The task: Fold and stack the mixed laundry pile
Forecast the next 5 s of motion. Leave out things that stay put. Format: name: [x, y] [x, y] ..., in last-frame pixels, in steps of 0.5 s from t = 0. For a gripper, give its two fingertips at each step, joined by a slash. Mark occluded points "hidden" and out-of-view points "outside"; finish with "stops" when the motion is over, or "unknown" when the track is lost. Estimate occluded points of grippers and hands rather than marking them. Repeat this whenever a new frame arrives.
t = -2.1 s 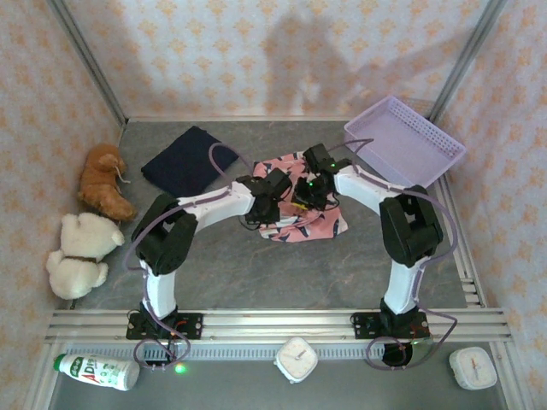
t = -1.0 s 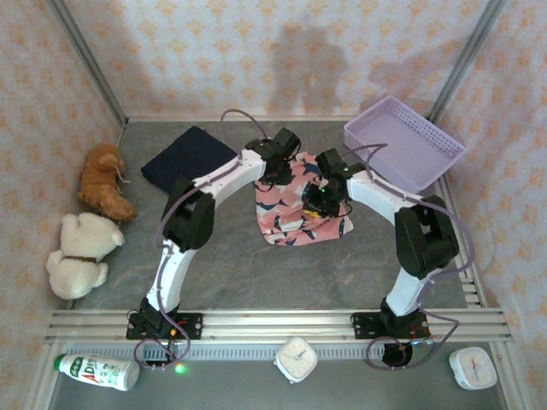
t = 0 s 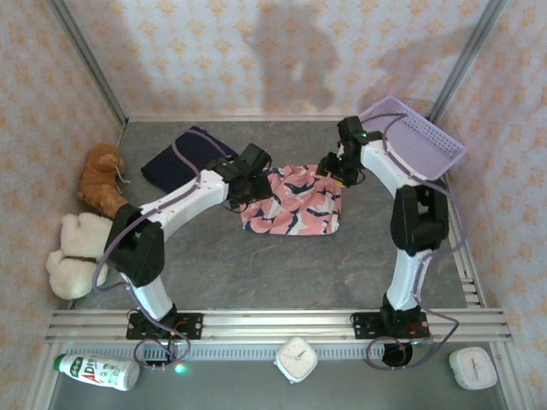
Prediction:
pink patterned garment: [292, 201] [293, 200] [291, 199] [288, 199] [287, 198] [290, 198] [292, 198] [286, 197] [270, 191] [257, 177] [244, 162]
robot's left gripper: [243, 200]/[264, 194] [232, 226]/[252, 221] [245, 222]/[245, 222] [227, 223]/[246, 218] [222, 203]/[250, 194] [241, 203]/[266, 197] [262, 200]/[276, 198] [264, 194]/[264, 194] [256, 177]/[256, 177] [246, 166]/[247, 166] [230, 141]/[231, 141]
robot's right gripper: [321, 176]/[336, 183] [325, 226]/[344, 236] [329, 224]/[331, 226] [326, 217]/[344, 226] [317, 187]/[342, 198] [316, 195]/[333, 203] [320, 197]/[326, 200] [316, 199]/[317, 200] [292, 197]/[292, 197] [273, 182]/[292, 193] [319, 195]/[341, 209]

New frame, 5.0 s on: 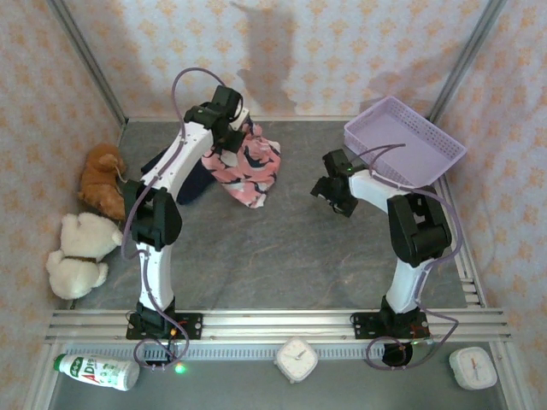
pink patterned garment: [244, 162] [233, 153] [222, 147] [218, 149] [215, 151] [215, 151] [219, 149] [212, 119] [205, 123] [200, 143] [197, 155]
robot's left gripper: [230, 142]/[230, 142] [229, 141]/[229, 141] [205, 127]/[205, 127] [188, 147]/[188, 147] [167, 165]/[190, 148] [173, 165]/[195, 149] [194, 150]/[195, 149] [195, 100]/[196, 100] [184, 107]/[184, 106] [153, 176]/[176, 157] [176, 154]/[176, 154]

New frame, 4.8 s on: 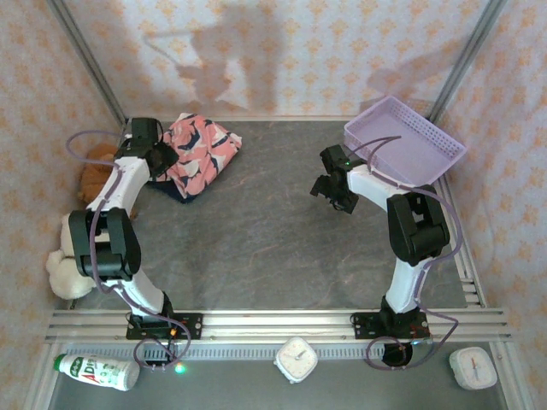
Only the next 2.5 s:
robot's left gripper: [164, 163]/[170, 158] [183, 175]/[183, 175] [155, 163]/[179, 149] [154, 209]/[183, 203] [165, 196]/[195, 193] [162, 195]/[192, 190]
robot's right gripper: [320, 195]/[343, 206] [326, 186]/[351, 197] [365, 172]/[393, 180] [368, 191]/[395, 195] [371, 189]/[400, 196] [371, 187]/[400, 194]

